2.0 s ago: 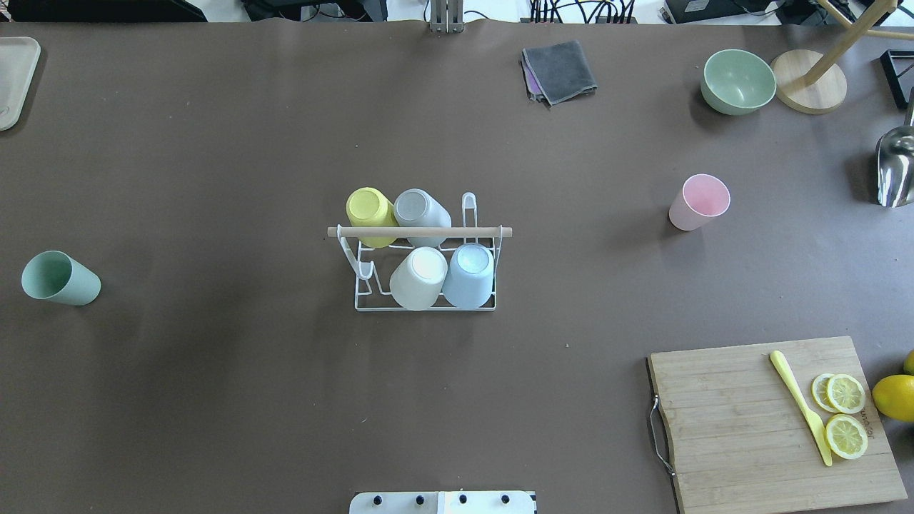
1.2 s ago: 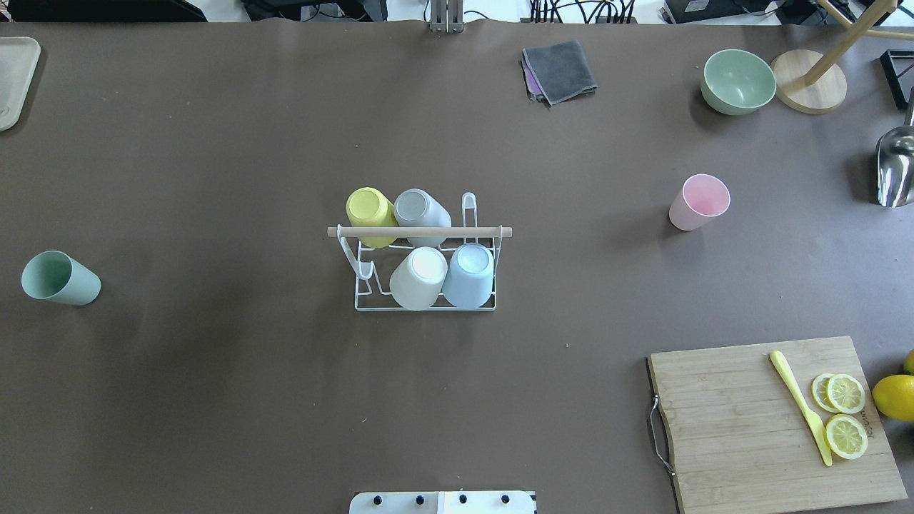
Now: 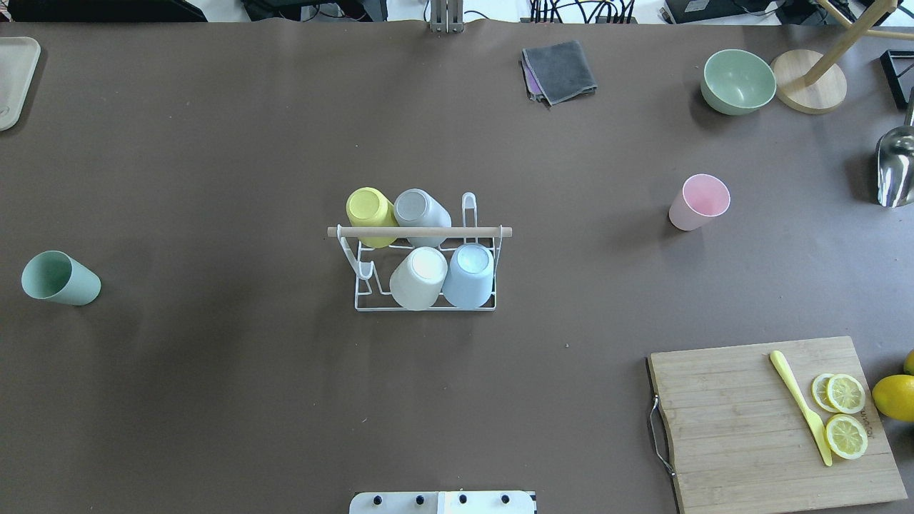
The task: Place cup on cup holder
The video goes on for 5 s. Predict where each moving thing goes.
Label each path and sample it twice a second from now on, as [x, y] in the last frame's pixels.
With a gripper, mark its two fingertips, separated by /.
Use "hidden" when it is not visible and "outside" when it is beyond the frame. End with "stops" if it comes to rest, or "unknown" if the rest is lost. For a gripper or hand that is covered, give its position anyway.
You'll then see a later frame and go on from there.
robot's left gripper: outside outside outside outside outside outside/[47, 163] [36, 178]/[84, 195] [58, 213]/[103, 232] [59, 233]/[97, 257] [65, 240]/[101, 265] [70, 249]/[105, 275]
robot's right gripper: outside outside outside outside outside [806, 206]/[852, 172] [733, 188]/[768, 152] [687, 198]/[710, 159] [680, 207]/[683, 164] [680, 216]/[673, 173] [683, 216]/[674, 173]

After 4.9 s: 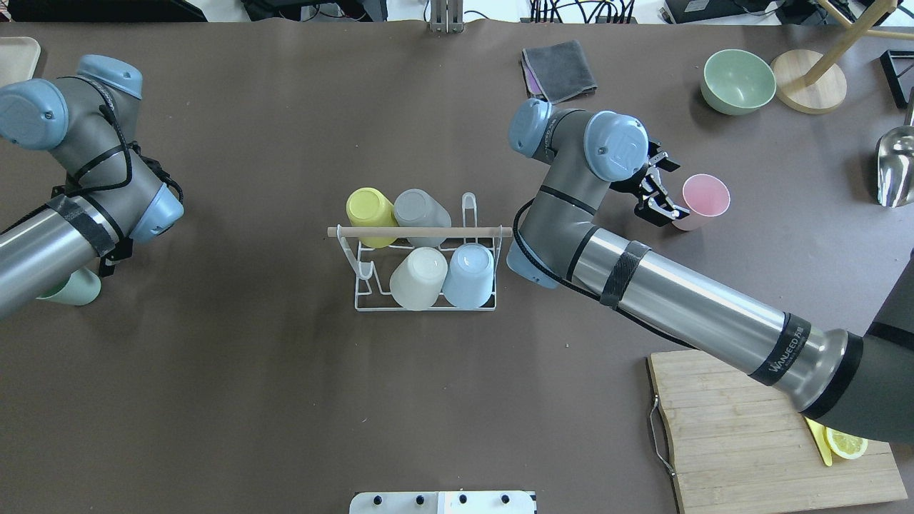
robot's left gripper: [70, 248]/[106, 273] [66, 251]/[101, 278] [68, 255]/[102, 283] [70, 257]/[102, 286] [63, 258]/[96, 287] [64, 262]/[96, 291] [62, 263]/[94, 293] [60, 264]/[92, 293] stops
robot's right gripper: [683, 216]/[675, 173] [679, 221]/[672, 177] [678, 230]/[670, 185] [680, 231]/[672, 186] [681, 230]/[673, 184] [683, 228]/[675, 183] [687, 228]/[679, 183] [692, 230]/[684, 185] [697, 231]/[689, 186] [704, 232]/[696, 187] [710, 233]/[702, 187]

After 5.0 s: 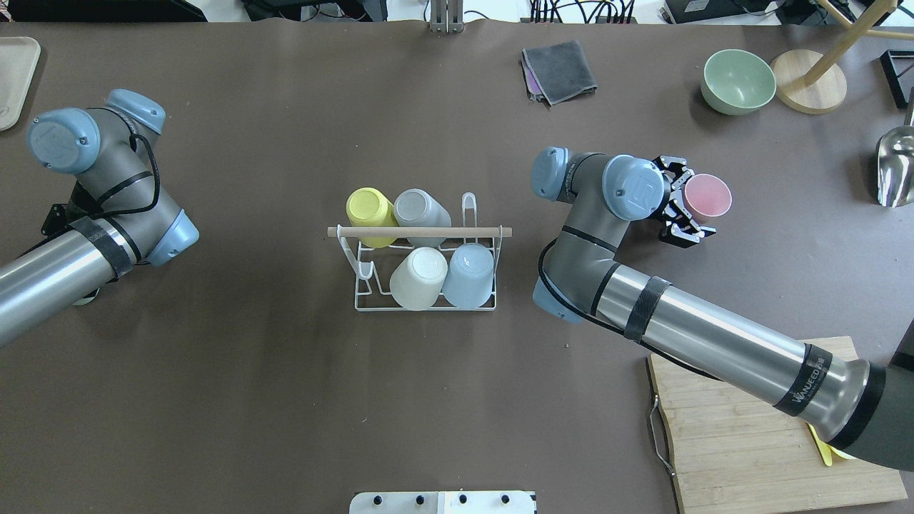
mint green cup: [61, 278] [61, 278] [56, 277] [45, 271] [27, 254] [10, 218] [2, 186] [6, 163] [17, 149] [19, 167] [34, 170]
pink cup: [703, 201] [711, 203] [714, 201] [718, 201] [722, 197] [734, 184] [751, 167] [767, 146] [781, 123] [745, 106] [693, 108]
robot's left gripper: [54, 265]/[87, 294] [53, 265]/[85, 294] [54, 270]/[82, 294] [41, 265]/[65, 286] outside/[24, 254] outside/[10, 225] outside/[2, 205] outside/[10, 170] [2, 119]/[41, 148] [7, 141]/[43, 168] [24, 138]/[52, 174]
robot's right gripper: [710, 233]/[702, 187] [719, 235]/[710, 190] [723, 236]/[715, 191] [727, 236]/[719, 190] [734, 235]/[727, 191] [740, 221]/[734, 185] [757, 197]/[754, 160] [778, 177]/[782, 138] [800, 150]/[802, 111] [751, 142]/[750, 104] [694, 143]/[688, 104]

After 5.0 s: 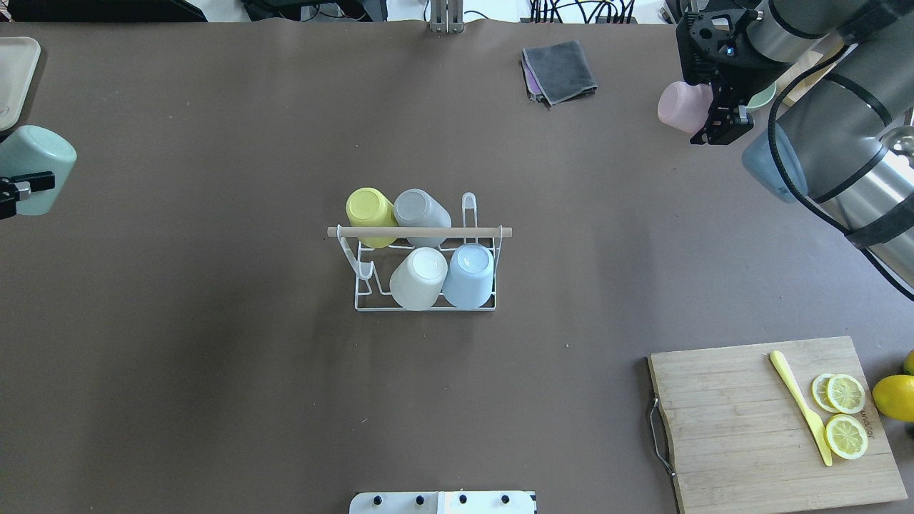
mint green cup: [34, 170] [94, 166] [222, 211] [297, 278] [329, 296] [333, 286] [340, 275] [348, 268] [356, 261] [366, 261] [365, 261]
pink cup: [690, 109] [678, 105] [666, 103] [654, 86] [642, 63] [634, 51] [614, 54] [570, 89] [526, 124] [499, 143] [485, 152]
robot's left gripper: [29, 139]/[57, 175] [124, 132]/[147, 175] [223, 181]/[251, 221] [299, 257]/[333, 297] [321, 269]/[355, 307] [324, 259]/[359, 296] [337, 238]/[373, 272] [345, 236]/[381, 269] [346, 231]/[383, 264] [357, 237]/[392, 269] [357, 237]/[392, 269]
robot's right gripper: [692, 143]/[686, 104] [674, 138]/[667, 98] [657, 137]/[655, 97] [639, 122]/[643, 81] [618, 100]/[628, 58] [607, 83]/[620, 40] [548, 106]/[566, 63] [499, 162]/[513, 119] [490, 163]/[494, 118] [476, 177]/[475, 127] [463, 185]/[462, 135]

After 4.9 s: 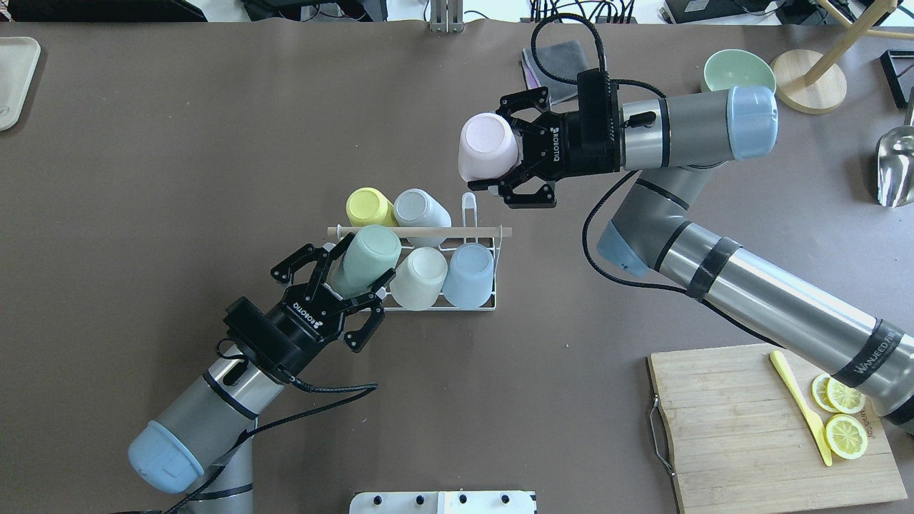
pink cup: [488, 150] [474, 160] [474, 161] [470, 168] [466, 176] stops
robot's left gripper: [357, 238]/[392, 269] [354, 236]/[389, 267] [353, 238]/[387, 269] [338, 238]/[385, 280] [332, 233]/[381, 276] [317, 190]/[372, 235] [309, 161]/[367, 208] [311, 115]/[364, 159] [284, 40]/[339, 85] outside/[195, 37] [94, 15]/[153, 50]
robot's right gripper: [466, 184]/[465, 133] [453, 194]/[452, 145] [454, 193]/[454, 145] [448, 198]/[449, 152] [444, 206]/[445, 160] stops

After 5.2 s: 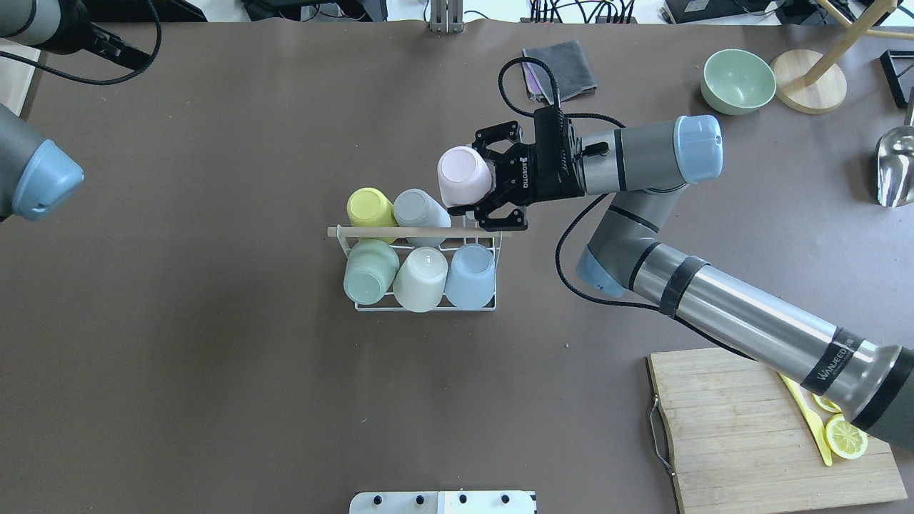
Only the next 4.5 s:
pink cup: [464, 178] [465, 183] [471, 211] stops
robot's left gripper: [81, 30]/[139, 62] [58, 61]/[115, 86] [49, 74]/[105, 95] outside/[37, 105] outside outside outside outside outside outside
robot's right gripper: [447, 209]/[446, 164] [448, 213]/[448, 159] [450, 215]/[450, 157] [452, 210]/[453, 152] [467, 186]/[468, 131] [495, 150]/[502, 104] [538, 134]/[557, 104] [598, 138]/[632, 113] [693, 163]/[726, 129] [829, 227]/[868, 193]

